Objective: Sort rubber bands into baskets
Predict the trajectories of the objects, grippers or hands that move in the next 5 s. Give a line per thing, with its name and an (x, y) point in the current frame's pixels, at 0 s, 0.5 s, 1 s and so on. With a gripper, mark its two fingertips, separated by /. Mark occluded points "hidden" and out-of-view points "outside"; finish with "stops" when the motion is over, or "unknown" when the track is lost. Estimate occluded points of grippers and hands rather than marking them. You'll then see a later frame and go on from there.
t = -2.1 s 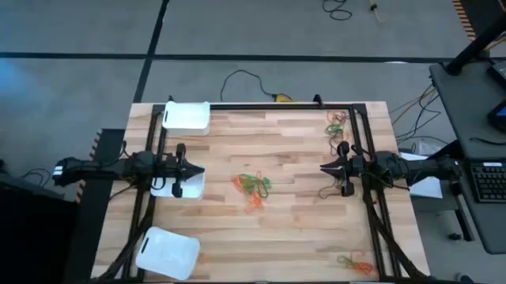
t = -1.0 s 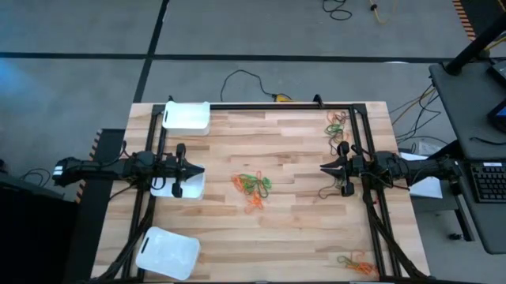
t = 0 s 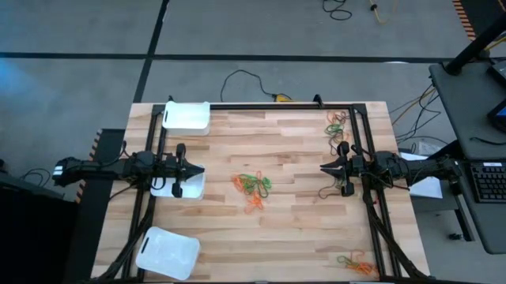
robot's left gripper: (205, 171)/(205, 172) (205, 170)/(205, 170) (187, 134)/(187, 134) (217, 145)/(217, 145) (228, 168)/(233, 171) (229, 171)/(235, 176) (230, 174)/(234, 177) (235, 174)/(235, 174) (195, 179)/(195, 179) (178, 183)/(178, 183) (176, 184)/(178, 186)

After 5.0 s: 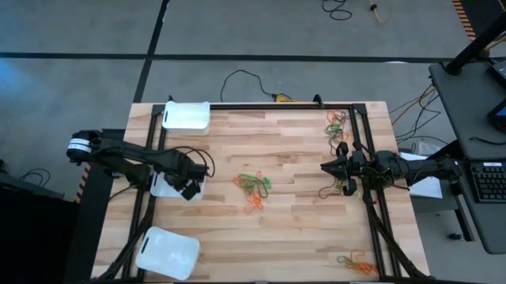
robot's left gripper: (176, 184)/(178, 186) (169, 171)/(176, 182) (208, 155)/(214, 167) (242, 165)/(245, 175) (240, 163)/(242, 171) (235, 170)/(236, 176) (240, 179)/(240, 180) (224, 171)/(224, 171) (184, 163)/(184, 163) (177, 175)/(177, 175) (179, 182)/(179, 182)

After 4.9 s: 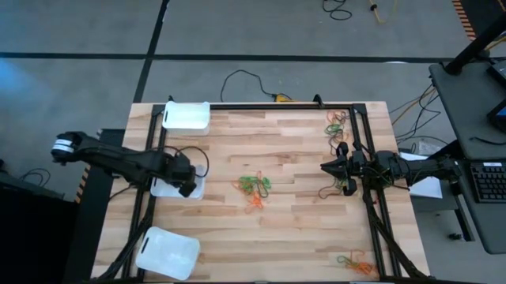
orange rubber band: (239, 187) (239, 187) (239, 187) (239, 187) hidden hidden hidden (210, 179) (190, 182) hidden (175, 189)
robot's left gripper: (180, 180)/(180, 180) (179, 182)/(179, 182) (172, 174)/(179, 180) (225, 162)/(230, 174) (232, 175)/(236, 186) (234, 176)/(235, 186) (234, 185)/(234, 185) (210, 177)/(210, 177) (172, 176)/(172, 176) (177, 187)/(177, 187) (175, 177)/(180, 183)

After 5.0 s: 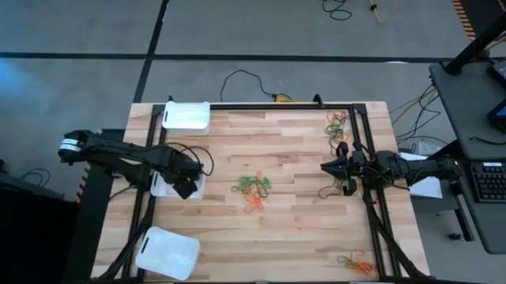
robot's left gripper: (175, 177)/(180, 183) (233, 170)/(236, 182) (232, 180)/(235, 188) (236, 186)/(237, 189) (239, 186)/(240, 189) (239, 188)/(240, 191) (244, 190)/(245, 192) (241, 186)/(244, 188) stops

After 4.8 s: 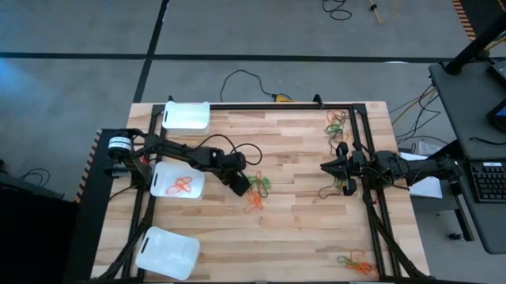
orange rubber band: (250, 189) (250, 189) (250, 189) (250, 189) hidden hidden hidden hidden hidden (182, 185) (181, 186)
robot's left gripper: (241, 186)/(241, 186) (239, 185)/(241, 187) (241, 184)/(241, 184) (239, 184)/(239, 184) (238, 185)/(240, 186) (233, 188)/(234, 188) (232, 172)/(232, 172) (201, 162)/(201, 162) (181, 177)/(181, 177) (177, 179)/(179, 181) (208, 160)/(214, 168)

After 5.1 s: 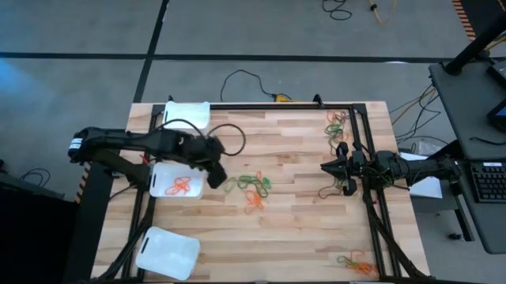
orange rubber band: (252, 197) (252, 197) (252, 197) (252, 197) hidden hidden hidden hidden hidden hidden (181, 185)
robot's left gripper: (223, 164)/(227, 172) (246, 193)/(244, 201) (250, 196)/(249, 201) (248, 195)/(246, 200) (247, 199)/(246, 199) (230, 189)/(230, 189) (182, 174)/(182, 174) (178, 187)/(178, 187) (181, 186)/(182, 186) (182, 177)/(186, 183) (228, 150)/(232, 160)

